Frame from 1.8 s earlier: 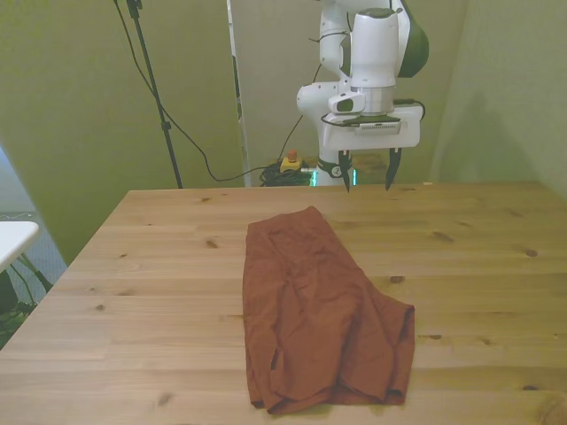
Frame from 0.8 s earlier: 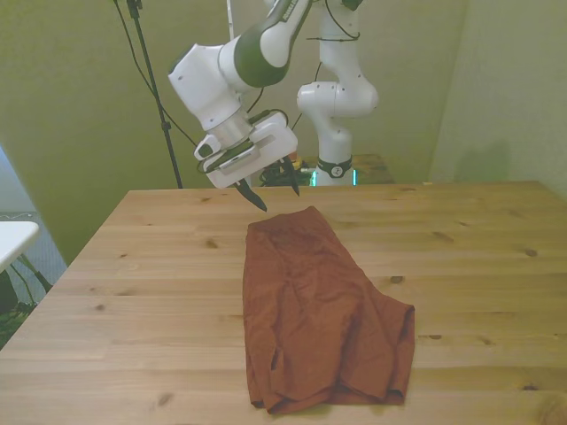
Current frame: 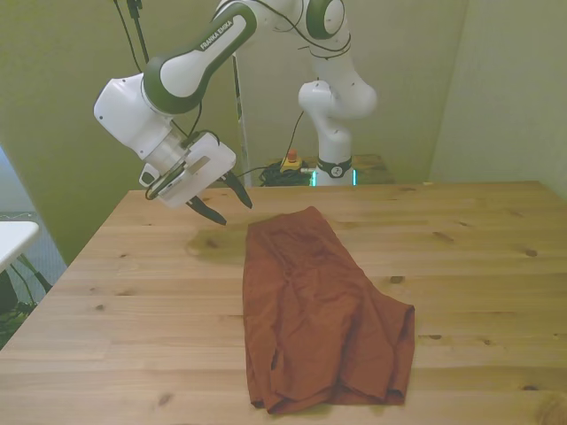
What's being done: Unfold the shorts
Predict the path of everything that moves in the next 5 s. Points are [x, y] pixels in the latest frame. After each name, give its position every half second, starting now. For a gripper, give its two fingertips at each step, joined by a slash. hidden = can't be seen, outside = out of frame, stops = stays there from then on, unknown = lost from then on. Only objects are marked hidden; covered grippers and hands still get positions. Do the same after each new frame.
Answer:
rust-orange shorts: [319, 316] [319, 316] [319, 316] [319, 316] [320, 315] [321, 313] [323, 311] [325, 307] [330, 302] [335, 301] [335, 304]
gripper: [225, 220]/[249, 205] [238, 232]/[263, 217] [246, 233]/[267, 219] [251, 230]/[263, 223] [256, 225]/[258, 223] [280, 199]/[280, 199] [308, 192]/[308, 192] [354, 201]/[354, 201] [389, 183]/[389, 183] [395, 186]/[395, 186] [387, 186]/[400, 182]

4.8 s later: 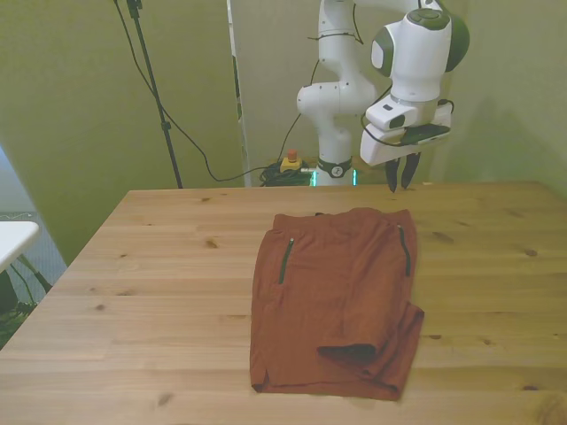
rust-orange shorts: [335, 304] [335, 304] [335, 304] [335, 304] [335, 304] [335, 304] [336, 304] [337, 304] [347, 304] [363, 305] [372, 307]
gripper: [396, 186]/[401, 185] [311, 197]/[339, 194] [293, 275]/[338, 276] [332, 325]/[385, 333] [329, 331]/[378, 339] [341, 333]/[365, 337] [350, 333]/[355, 334] [381, 330]/[381, 330] [451, 319]/[451, 319] [503, 311]/[503, 311] [521, 318]/[521, 318]

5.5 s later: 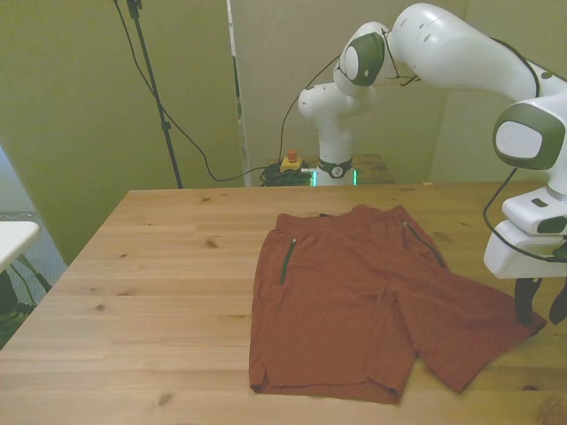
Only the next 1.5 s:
gripper: [525, 316]/[546, 316] [517, 278]/[560, 277] [434, 187]/[485, 188] [347, 150]/[388, 151]

